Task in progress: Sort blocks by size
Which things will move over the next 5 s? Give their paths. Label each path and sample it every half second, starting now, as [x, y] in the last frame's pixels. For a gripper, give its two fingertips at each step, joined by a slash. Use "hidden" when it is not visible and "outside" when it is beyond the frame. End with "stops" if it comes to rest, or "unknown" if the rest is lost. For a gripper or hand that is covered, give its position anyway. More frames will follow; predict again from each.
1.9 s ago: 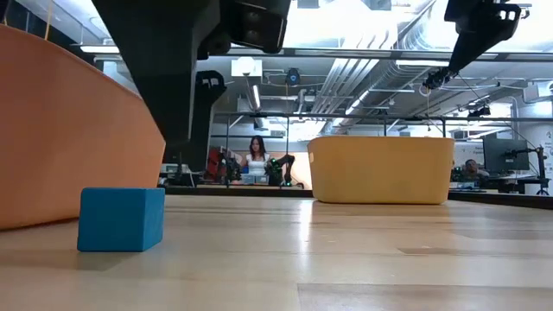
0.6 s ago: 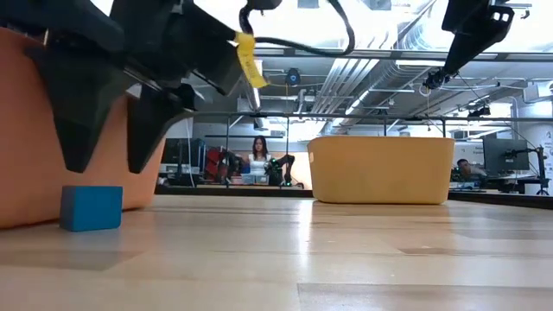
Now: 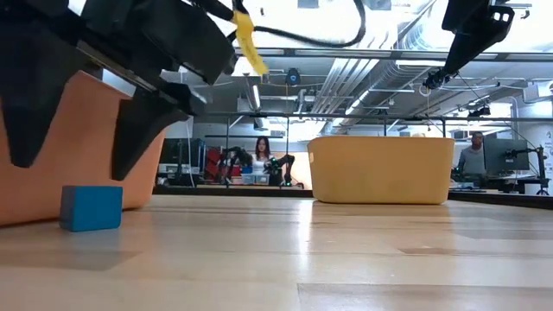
blue block: [92, 208] [92, 208] [92, 208] [161, 149] hidden [86, 61] hidden hidden hidden hidden hidden
robot's left gripper: [114, 180]/[27, 169] [132, 203]/[41, 208] [131, 214]/[59, 225] [159, 179]/[137, 177] outside [116, 25]/[100, 13] [140, 29]/outside outside outside [15, 254]/outside outside
robot's right gripper: [447, 32]/[449, 72] [446, 32]/[448, 72] [446, 32]/[448, 72] [445, 32]/[447, 72] [441, 34]/[444, 72] [455, 31]/[449, 70] [464, 30]/[455, 69] stops

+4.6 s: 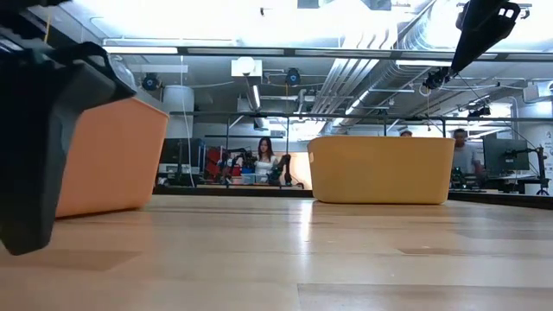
robot's left gripper: [30, 253]/outside outside [98, 172]/[56, 155] [167, 18]/[163, 12] [22, 66]/[9, 63] [58, 62]/[36, 43] outside outside outside outside outside
robot's right gripper: [468, 30]/[457, 69] [468, 30]/[456, 69] [468, 30]/[456, 69] [467, 30]/[455, 69] [486, 25]/[466, 70] [537, 14]/[479, 68] outside outside outside outside outside

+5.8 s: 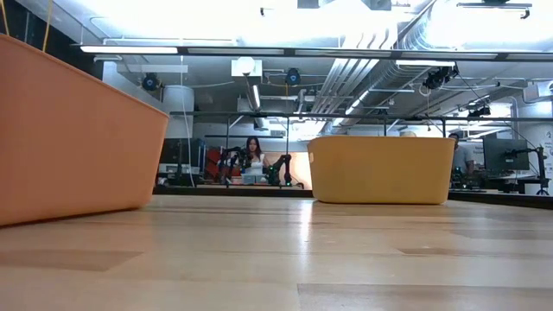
orange block: hidden [504, 54] hidden [73, 64] hidden hidden hidden hidden hidden hidden hidden
robot's left gripper: outside outside outside outside outside outside [42, 98]/[42, 98] [87, 121]/[87, 121] [117, 73]/[117, 73] [186, 62]/[186, 62] [180, 107]/[180, 107]
robot's right gripper: outside outside outside outside/[81, 15] [109, 35]/[133, 59] [293, 114]/[293, 115] [445, 77]/[445, 78] [498, 47]/[498, 47] [487, 46]/[487, 46] [431, 25]/[431, 25] [436, 32]/[436, 32]

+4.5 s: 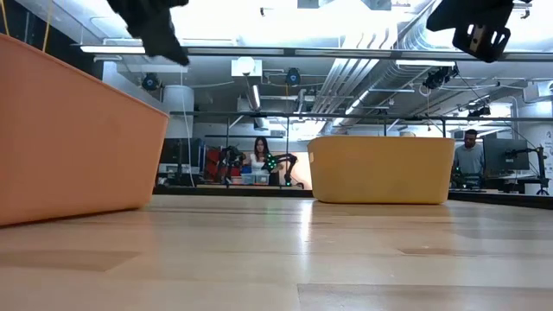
salmon plastic bin: [76, 136] [76, 136] [76, 136] [62, 130] [47, 125] stops
green block: hidden hidden hidden hidden [134, 195] [134, 195] [134, 195] [134, 195] [144, 158] [156, 113] [89, 38]
robot's left gripper: [186, 62]/[186, 62] [180, 107]/[180, 107] [130, 131]/[130, 131] [96, 140]/[96, 140] [89, 108]/[89, 108] [130, 142]/[125, 143] [147, 181]/[127, 188] [145, 194]/[122, 200] [136, 204]/[120, 208] [152, 166]/[148, 166] [118, 51]/[112, 38]
robot's right gripper: [431, 25]/[431, 25] [436, 32]/[436, 32] [442, 44]/[442, 44] [442, 45]/[442, 45] [442, 45]/[442, 45] [430, 46]/[430, 46] [422, 46]/[422, 46] stops

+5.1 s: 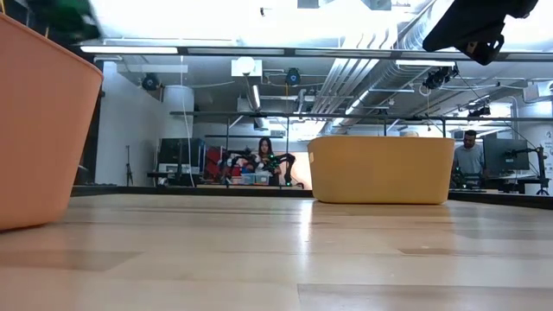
robot's left gripper: [81, 38]/[71, 22] outside [39, 37]/outside outside [172, 15]/[172, 15] [165, 50]/[165, 50] [167, 60]/[167, 60] [160, 72]/[160, 72] [150, 97]/[150, 97] [146, 77]/[146, 76] [147, 78]/[147, 78]
robot's right gripper: [425, 47]/[425, 47] [426, 47]/[426, 47] [433, 48]/[433, 48] [440, 47]/[440, 47] [404, 27]/[404, 27] outside outside [425, 42]/[425, 42] [430, 137]/[430, 137] [437, 72]/[437, 72] [435, 69]/[435, 69]

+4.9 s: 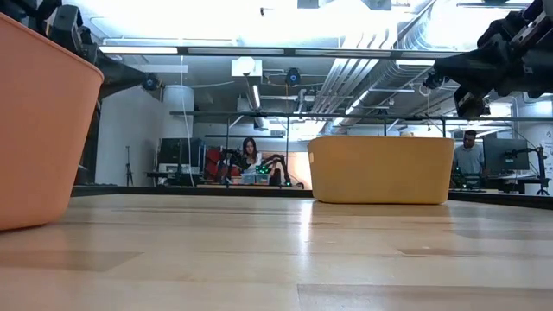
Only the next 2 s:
robot's right gripper: [435, 66]/[435, 66] [435, 79]/[435, 79] stops

